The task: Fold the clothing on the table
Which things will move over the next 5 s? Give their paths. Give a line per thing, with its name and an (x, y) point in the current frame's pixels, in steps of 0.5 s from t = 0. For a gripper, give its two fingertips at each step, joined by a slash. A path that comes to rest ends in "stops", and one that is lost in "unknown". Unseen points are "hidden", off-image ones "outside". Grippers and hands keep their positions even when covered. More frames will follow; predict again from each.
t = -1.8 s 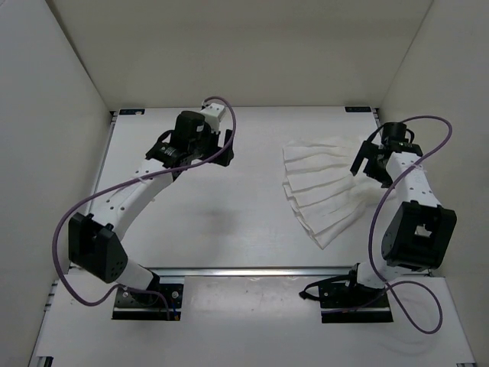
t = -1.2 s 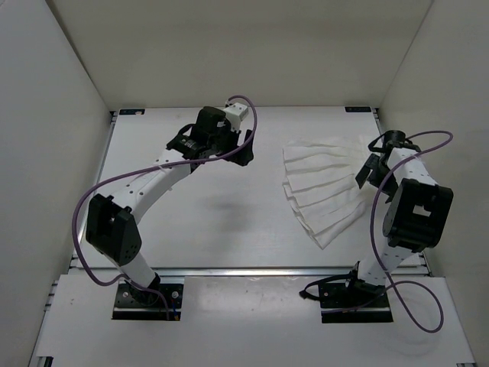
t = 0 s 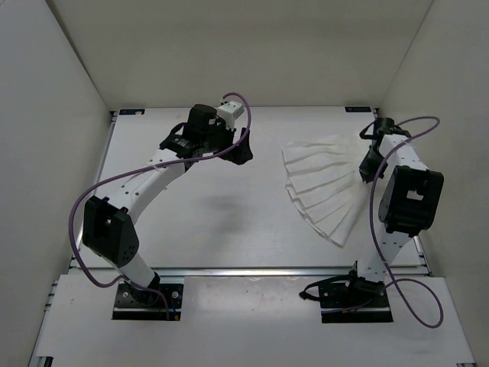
white pleated skirt: (329, 183) (307, 172) (273, 169) (248, 185) (250, 192) (249, 195) (249, 195) (249, 195) (243, 190) (231, 198) (221, 206)
robot's left gripper: (233, 145)/(254, 154) (250, 147)/(267, 155) (204, 130)/(225, 133) (209, 136)/(230, 143) (224, 145)/(244, 155) (233, 147)/(250, 159) (234, 155)/(250, 167) (244, 159)/(250, 162) (244, 159)/(244, 159) (203, 162)/(203, 162) (198, 198)/(201, 198)
robot's right gripper: (364, 182)/(364, 182) (322, 141)/(322, 141) (266, 136)/(266, 136) (323, 176)/(346, 185) (303, 178)/(327, 182) (297, 188)/(319, 191) (290, 192)/(311, 195) (297, 195)/(315, 198) (299, 195)/(315, 199) (295, 183)/(311, 186) (287, 176)/(304, 178)

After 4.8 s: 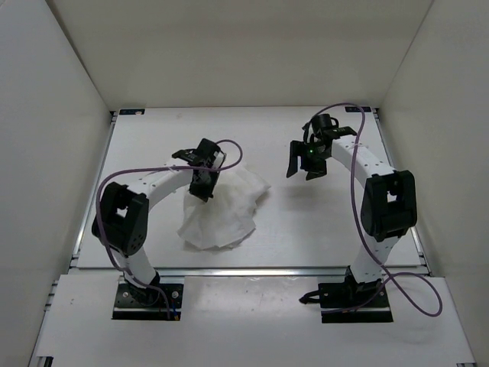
white pleated skirt: (222, 206) (220, 205) (218, 204) (217, 203) (217, 203) (217, 203) (217, 203) (217, 203) (226, 184) (233, 154) (229, 193)
robot's left gripper: (206, 199)/(206, 199) (179, 185)/(201, 186) (160, 170)/(184, 165) (152, 173)/(174, 165) (157, 179)/(177, 169) (156, 180)/(174, 170) (158, 178)/(173, 169) (167, 175)/(168, 175) (179, 154)/(180, 154) (210, 99)/(211, 99) (208, 182)/(209, 182)
robot's right gripper: (289, 177)/(304, 179) (277, 168)/(295, 169) (261, 144)/(279, 145) (235, 151)/(252, 149) (231, 156)/(247, 153) (229, 156)/(243, 153) (230, 157)/(241, 155) (236, 158)/(236, 158) (252, 145)/(252, 145) (301, 83)/(301, 83) (297, 191)/(297, 191)

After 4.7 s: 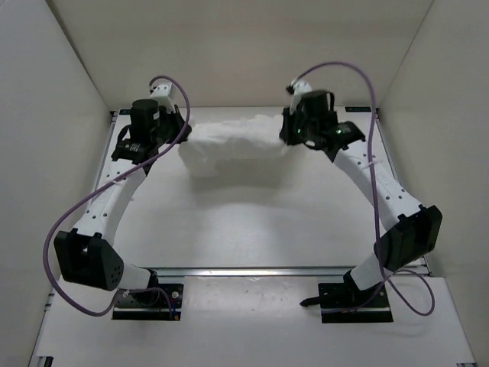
white pleated skirt: (235, 143) (230, 197) (239, 169) (246, 185) (239, 196) (233, 200) (233, 201) (232, 200) (230, 197) (232, 188) (235, 192)
robot's left gripper: (192, 126)/(193, 126) (204, 184)/(205, 184) (219, 92)/(220, 92) (211, 177)/(212, 178) (190, 187)/(192, 187) (201, 191)/(202, 191) (209, 185)/(209, 185) (204, 183)/(205, 183) (205, 185)/(206, 185) (228, 184)/(229, 184) (219, 195)/(220, 195)
robot's right gripper: (283, 135)/(283, 135) (293, 187)/(293, 187) (312, 89)/(312, 89) (299, 181)/(299, 181) (310, 198)/(310, 198) (279, 212)/(290, 211) (264, 227)/(276, 222) (261, 239)/(270, 234) (261, 228)/(261, 228) (281, 180)/(281, 180) (290, 221)/(290, 221)

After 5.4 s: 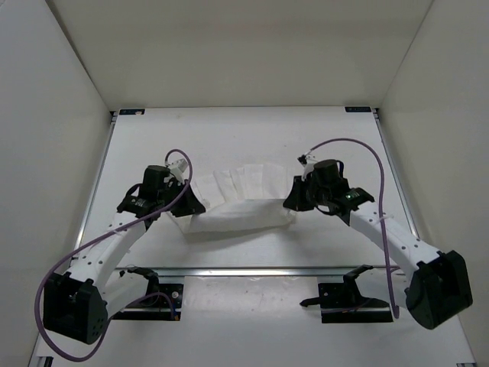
white pleated skirt: (238, 199) (228, 186) (235, 178) (255, 180) (258, 182) (248, 175) (240, 163) (242, 165) (252, 187) (250, 181) (245, 171)
robot's left gripper: (204, 207)/(205, 207) (198, 192)/(199, 192) (216, 174)/(217, 173) (259, 164)/(260, 164) (217, 178)/(218, 178) (214, 165)/(215, 165) (213, 158)/(213, 157) (215, 164)/(216, 164) (215, 184)/(216, 184) (217, 159)/(218, 158) (214, 165)/(215, 165)
robot's right gripper: (284, 205)/(284, 205) (273, 175)/(273, 175) (287, 165)/(287, 165) (304, 180)/(304, 180) (300, 186)/(300, 186) (294, 162)/(294, 162) (286, 138)/(286, 138) (288, 166)/(288, 166) (292, 203)/(292, 203) (300, 164)/(300, 164) (289, 150)/(289, 150)

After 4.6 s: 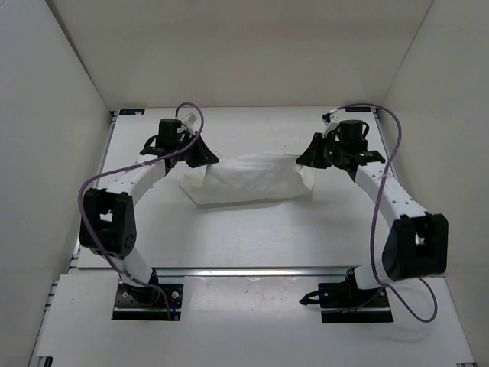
white pleated skirt: (250, 179) (244, 170) (239, 167) (233, 165) (243, 174) (255, 183) (265, 192) (259, 189) (252, 186) (246, 183) (243, 183)
robot's left gripper: (217, 160)/(218, 159) (213, 163)/(214, 162) (209, 170)/(210, 170) (204, 168)/(205, 168) (195, 147)/(196, 147) (212, 160)/(213, 160) (220, 186)/(221, 186) (216, 186)/(217, 186) (219, 171)/(220, 171) (206, 171)/(208, 170) (192, 151)/(212, 146)
robot's right gripper: (298, 161)/(298, 161) (288, 145)/(288, 145) (281, 149)/(281, 149) (276, 143)/(276, 143) (264, 121)/(264, 121) (284, 124)/(284, 124) (307, 177)/(307, 177) (303, 183)/(303, 183) (302, 166)/(302, 166) (301, 156)/(315, 159) (299, 141)/(311, 142)

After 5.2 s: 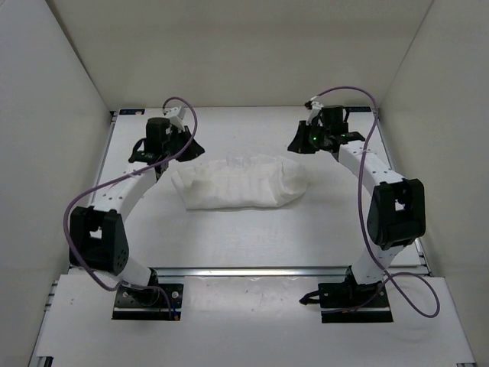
white pleated skirt: (241, 183) (241, 183) (243, 183) (244, 184) (244, 184) (245, 184) (245, 184) (245, 184) (245, 184) (248, 185) (251, 187)
robot's left gripper: (205, 150)/(205, 150) (204, 191)/(204, 191) (203, 196)/(203, 196) (204, 197)/(204, 197) (204, 198)/(204, 198) (204, 198)/(204, 198) (206, 198)/(206, 198) (206, 199)/(206, 199) (206, 199)/(206, 199) (209, 201)/(209, 201) (216, 203)/(216, 203)
robot's right gripper: (288, 149)/(288, 149) (280, 181)/(280, 181) (294, 180)/(294, 180) (262, 179)/(262, 179) (272, 191)/(272, 191) (285, 197)/(285, 197) (297, 175)/(308, 177) (295, 191)/(314, 196) (288, 186)/(305, 191) (285, 187)/(293, 188) (297, 189)/(297, 189)

